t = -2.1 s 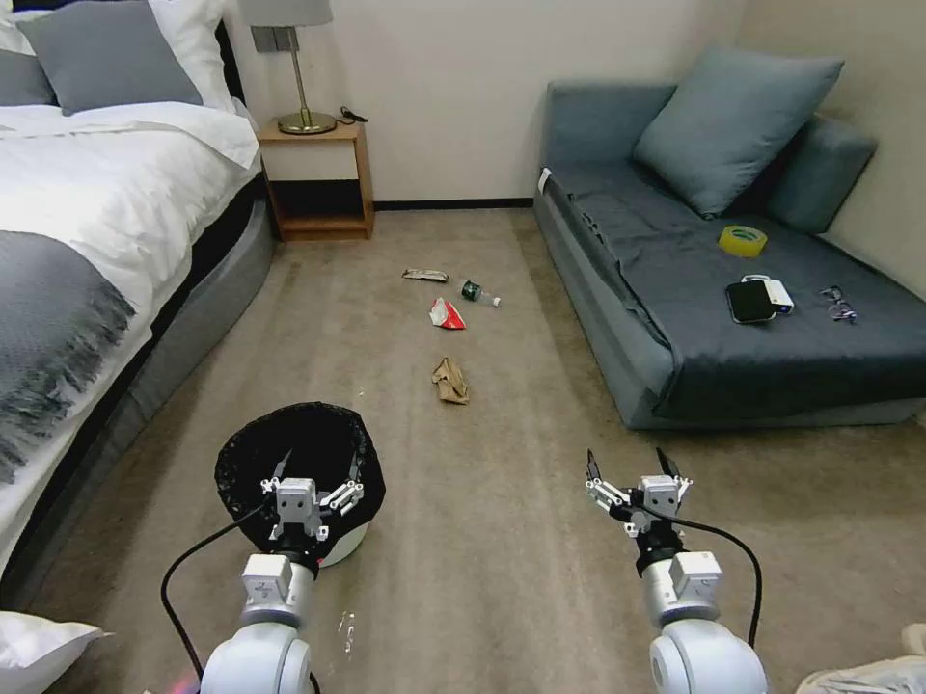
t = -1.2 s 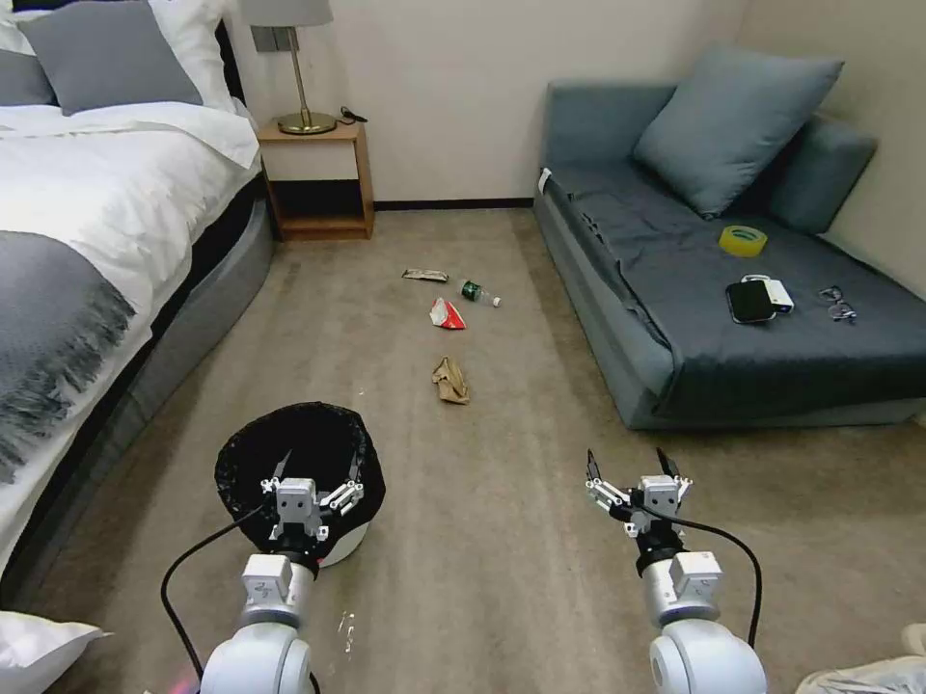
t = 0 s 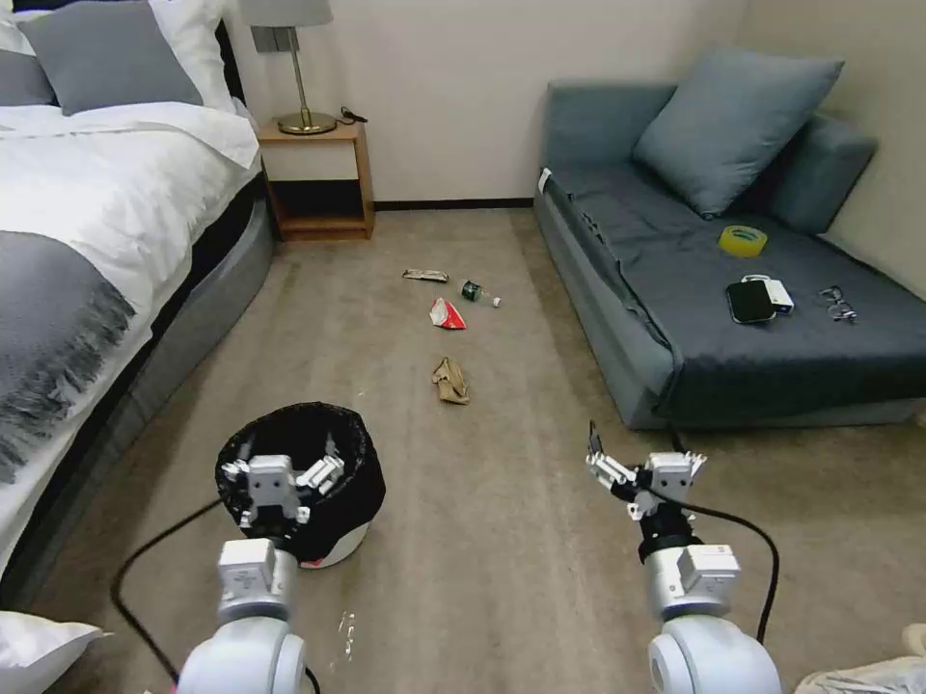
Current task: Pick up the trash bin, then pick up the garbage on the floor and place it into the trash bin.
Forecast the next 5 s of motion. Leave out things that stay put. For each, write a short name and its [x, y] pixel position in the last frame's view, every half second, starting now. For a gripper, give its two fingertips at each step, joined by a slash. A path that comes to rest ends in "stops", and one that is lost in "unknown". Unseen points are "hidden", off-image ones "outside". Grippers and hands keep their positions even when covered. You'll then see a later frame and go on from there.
trash bin with black liner: [299, 484] [299, 484] [299, 484] [299, 484] [301, 485] [306, 488] [293, 482] [268, 473] [259, 473] [254, 471] [251, 467]
crumpled brown paper: [451, 382] [451, 382] [451, 382] [451, 382] [451, 382] [451, 382] [451, 382] [451, 382] [451, 393] [450, 428] [448, 491]
red and white wrapper: [447, 315] [447, 315] [447, 315] [447, 315] [447, 315] [447, 315] [447, 315] [447, 315] [447, 323] [447, 347] [445, 388]
plastic bottle with green label: [479, 293] [479, 293] [479, 293] [479, 293] [479, 293] [479, 293] [479, 293] [479, 293] [479, 300] [481, 321] [482, 356]
robot's left gripper: [254, 440]/[330, 436] [188, 473]/[264, 450] [161, 513]/[228, 481] [204, 516]/[260, 485] [223, 517]/[258, 494] [244, 510]/[249, 506] [233, 491]/[235, 490] [180, 479]/[181, 479] [181, 478]/[183, 477] [171, 478]/[173, 477] [167, 477]/[168, 477]
robot's right gripper: [669, 426]/[594, 427] [747, 383]/[654, 370] [718, 375]/[629, 367] [727, 371]/[637, 363] [723, 372]/[634, 364] [723, 369]/[634, 362] [737, 349]/[648, 341] [738, 342]/[651, 335] [726, 345]/[640, 341] [722, 346]/[635, 344] [717, 345]/[630, 344]

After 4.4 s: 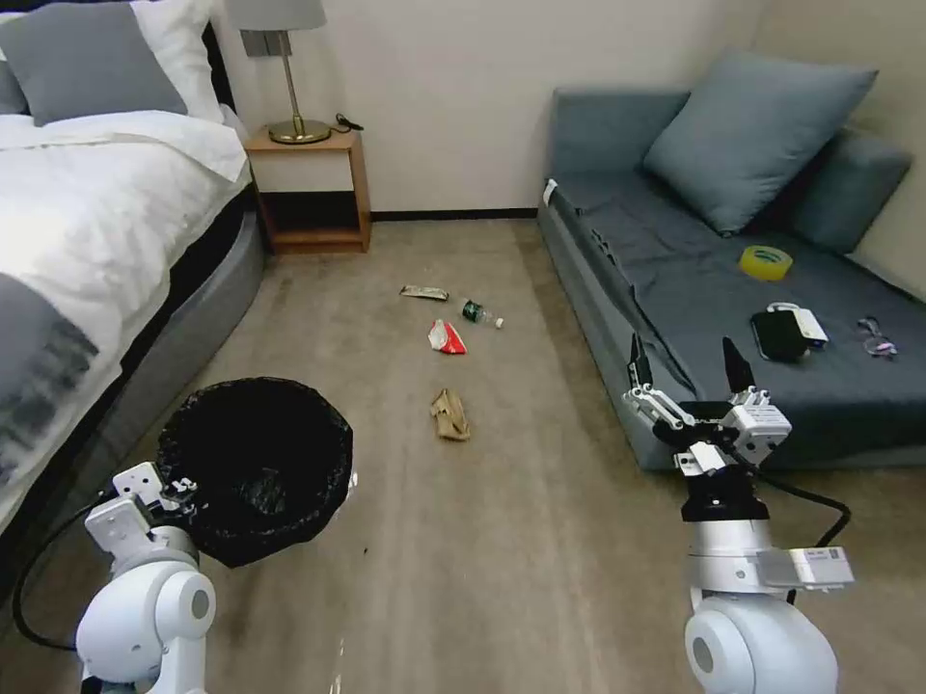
trash bin with black liner: [255, 471] [251, 467] [248, 463] [236, 463] [227, 467] [227, 475] [229, 468] [231, 455] stops
crumpled brown paper: [450, 415] [449, 478] [447, 541] [447, 554] stops
red and white wrapper: [447, 338] [445, 380] [443, 421] [443, 429] stops
plastic bottle with green label: [480, 314] [482, 349] [483, 385] stops
robot's left gripper: [174, 477]/[176, 476] [166, 478]/[168, 477] [168, 477]/[169, 477] [149, 472]/[150, 471] [152, 471]/[153, 471] [142, 485]/[143, 484] [144, 478]/[145, 478] [146, 461]/[147, 460] stops
robot's right gripper: [724, 346]/[637, 343] [718, 345]/[631, 344] [709, 344]/[623, 346] [603, 371]/[535, 374] [513, 461]/[460, 470] [478, 530]/[431, 550] [480, 539]/[433, 562] [495, 544]/[451, 568] [475, 544]/[432, 569] [464, 550]/[430, 569] [457, 559]/[446, 565]

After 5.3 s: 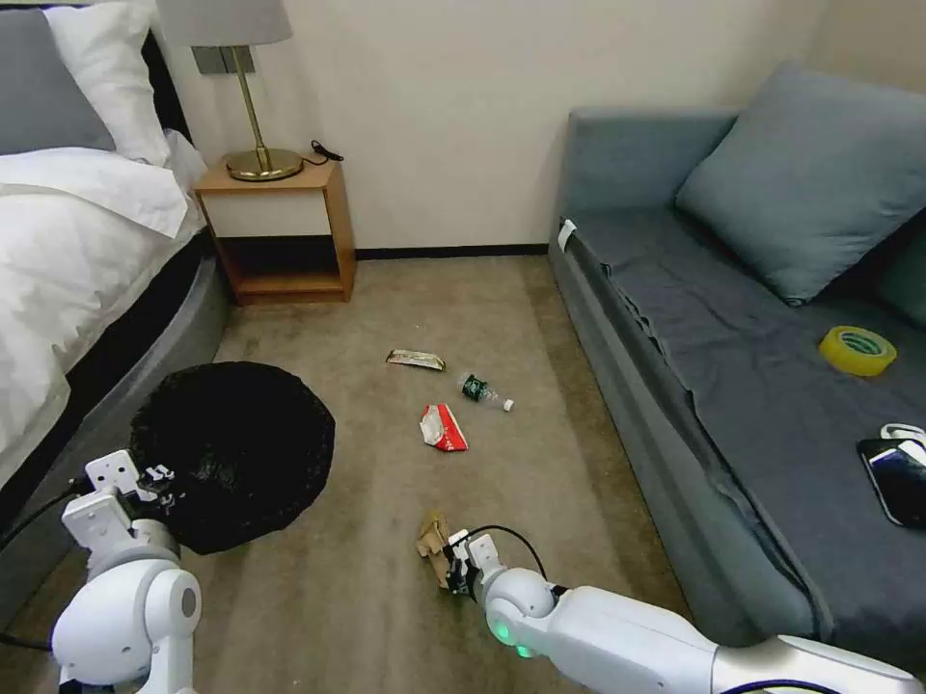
trash bin with black liner: [233, 457] [249, 473] [260, 486] [271, 487] [273, 487] [265, 484] [249, 479] [246, 477] stops
crumpled brown paper: [441, 552] [464, 483] [344, 405] [258, 468] [272, 510] [269, 507] [253, 500] [251, 498] stops
red and white wrapper: [443, 429] [443, 429] [443, 429] [443, 429] [443, 429] [443, 429] [443, 429] [442, 454] [440, 479] [440, 516] [441, 541]
plastic bottle with green label: [483, 392] [483, 392] [483, 392] [483, 392] [483, 392] [483, 392] [483, 392] [484, 413] [484, 434] [487, 466] [491, 488]
robot's left gripper: [145, 461]/[147, 461] [166, 477]/[168, 476] [181, 489]/[182, 488] [189, 490]/[191, 490] [193, 490]/[195, 489] [183, 488]/[184, 487] [164, 485]/[166, 484] [160, 486]/[162, 486] stops
robot's right gripper: [453, 561]/[453, 561] [480, 494]/[479, 494] [364, 421]/[364, 421] [283, 477]/[282, 477] [284, 477]/[258, 490] [413, 352]/[355, 370] [625, 327]/[550, 338] [602, 394]/[528, 401] [595, 395]/[524, 405] [583, 399]/[513, 411] [549, 399]/[486, 412]

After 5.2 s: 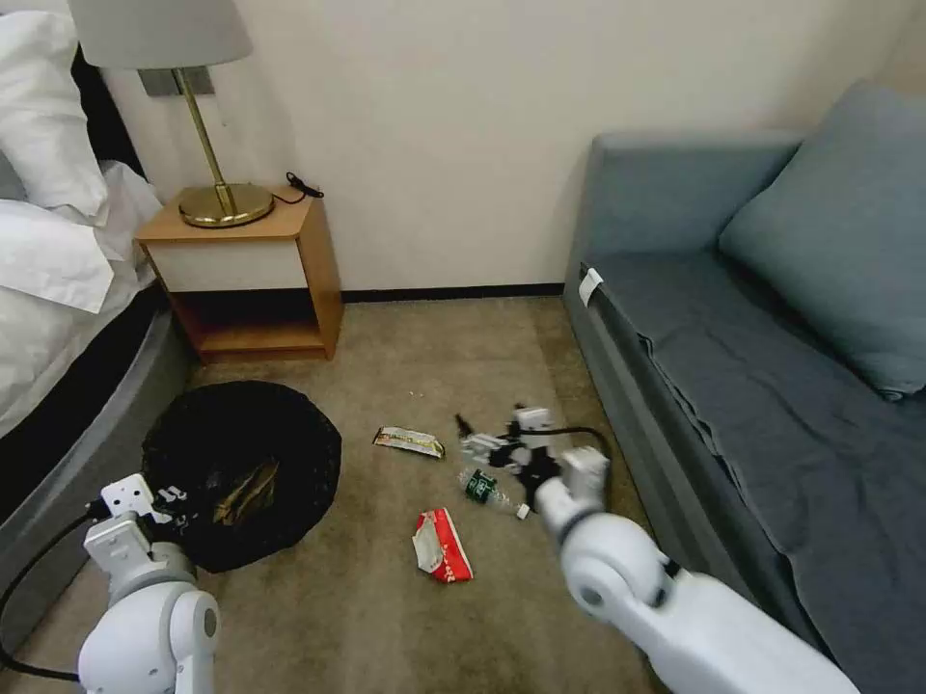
trash bin with black liner: [242, 476] [234, 473] [236, 473] [236, 473] [236, 473] [236, 474] [238, 476] [249, 482] [265, 486] [275, 489] [275, 489]
crumpled brown paper: [246, 494] [237, 492] [237, 492] [236, 492] [236, 492] [234, 493] [236, 494] [248, 501] [263, 504] [272, 506] [272, 506]
red and white wrapper: [441, 547] [441, 547] [441, 547] [441, 547] [441, 547] [439, 547] [437, 533] [416, 459] [318, 432] [262, 479] [271, 509]
robot's left gripper: [156, 483]/[158, 482] [147, 480]/[149, 479] [151, 480]/[152, 479] [150, 481]/[151, 480] [151, 481]/[152, 480] [151, 480]/[152, 480] [151, 481]/[153, 480] [165, 489]/[167, 488] [184, 490]/[185, 489] [193, 489]/[194, 488] [194, 488]/[196, 487]
robot's right gripper: [517, 408]/[460, 419] [459, 482]/[410, 499] [446, 534]/[400, 558] [455, 534]/[412, 560] [459, 537]/[428, 556] [443, 546]/[436, 550] [435, 545]/[435, 545] [457, 458]/[456, 458] [314, 425]/[313, 425] [276, 494]/[276, 494] [304, 461]/[270, 476]

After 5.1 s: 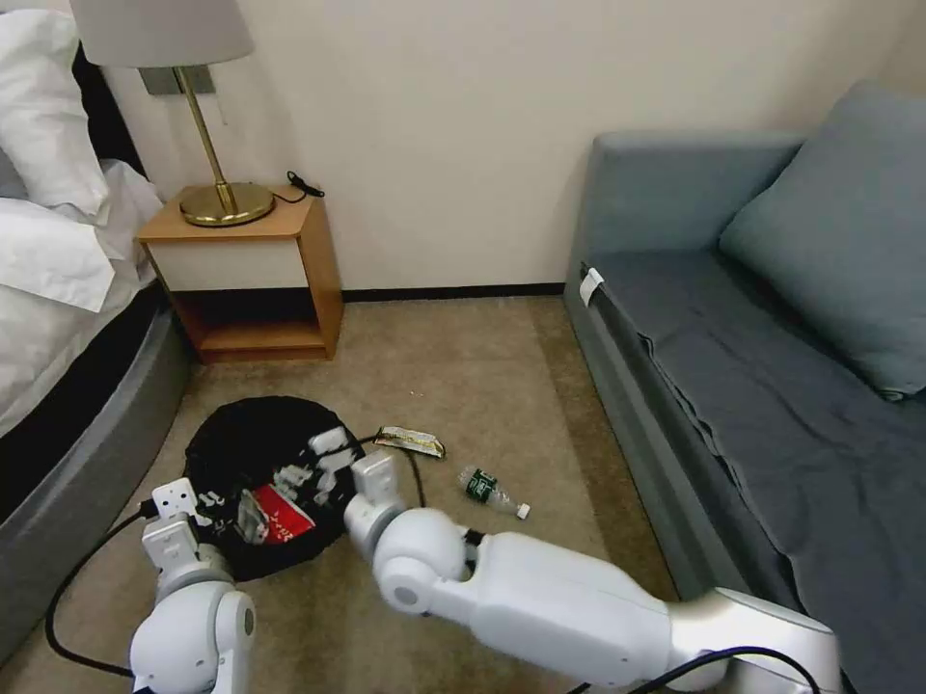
trash bin with black liner: [275, 489] [269, 486] [262, 483] [259, 483] [255, 484] [252, 484] [251, 486] stops
crumpled brown paper: [272, 506] [266, 503] [259, 499] [257, 499] [254, 500] [252, 500] [251, 502] [246, 505] stops
red and white wrapper: [273, 515] [268, 513] [262, 509] [259, 510] [256, 511] [253, 512] [252, 512] [247, 515] stops
plastic bottle with green label: [492, 492] [492, 492] [492, 492] [492, 502] [493, 512] [493, 522] [493, 522] [493, 522] [494, 520] [496, 512] [450, 442]
robot's left gripper: [194, 487]/[195, 487] [187, 487]/[189, 487] [180, 484]/[181, 483] [175, 484]/[177, 484] [174, 486]/[175, 486] [170, 488]/[171, 487] [167, 489]/[169, 489] stops
robot's right gripper: [315, 445]/[275, 462] [529, 322]/[463, 339] [591, 391]/[518, 396] [577, 402]/[505, 407] [554, 378]/[490, 398] [509, 432]/[474, 468] [500, 472]/[476, 509] [494, 496]/[470, 534] [491, 503]/[474, 532] [486, 511]/[480, 521] [450, 427]/[443, 433]

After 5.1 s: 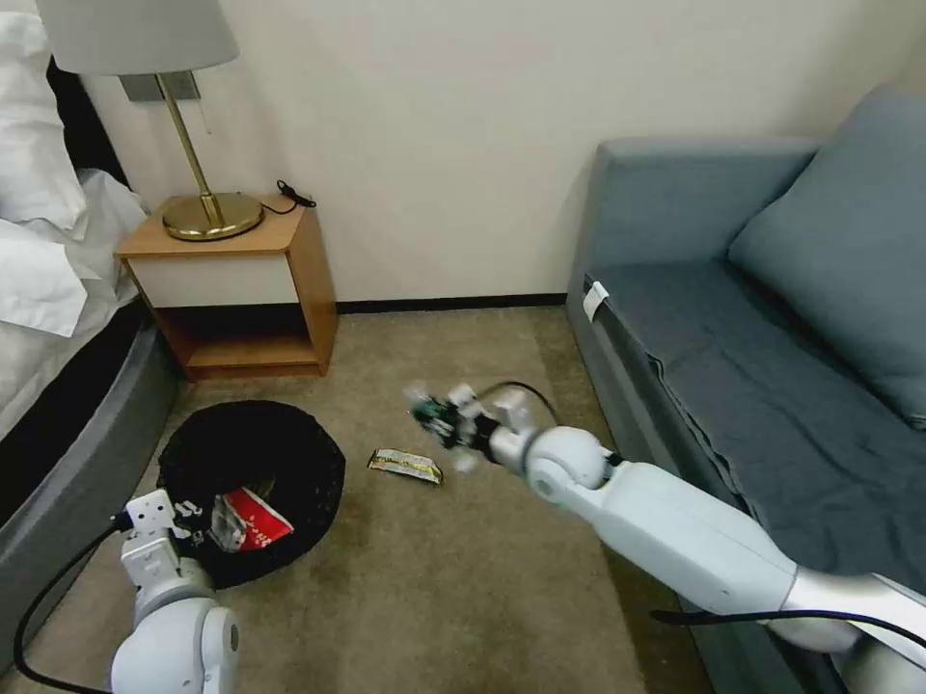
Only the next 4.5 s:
plastic bottle with green label: [438, 425] [276, 450] [257, 486] [276, 488] [284, 479] [279, 482] [273, 481] stops
robot's left gripper: [169, 495]/[171, 495] [182, 493]/[184, 492] [189, 489]/[191, 489] [183, 492]/[185, 492] [172, 495]/[173, 494] [166, 497]/[168, 497] [156, 496]/[157, 495] stops
robot's right gripper: [416, 408]/[409, 413] [269, 441]/[257, 447] [254, 476]/[237, 486] [283, 456]/[233, 487] [337, 379]/[276, 411] [505, 334]/[440, 358] [573, 386]/[502, 394] [562, 391]/[492, 401] [557, 394]/[488, 405] [545, 397]/[478, 409]

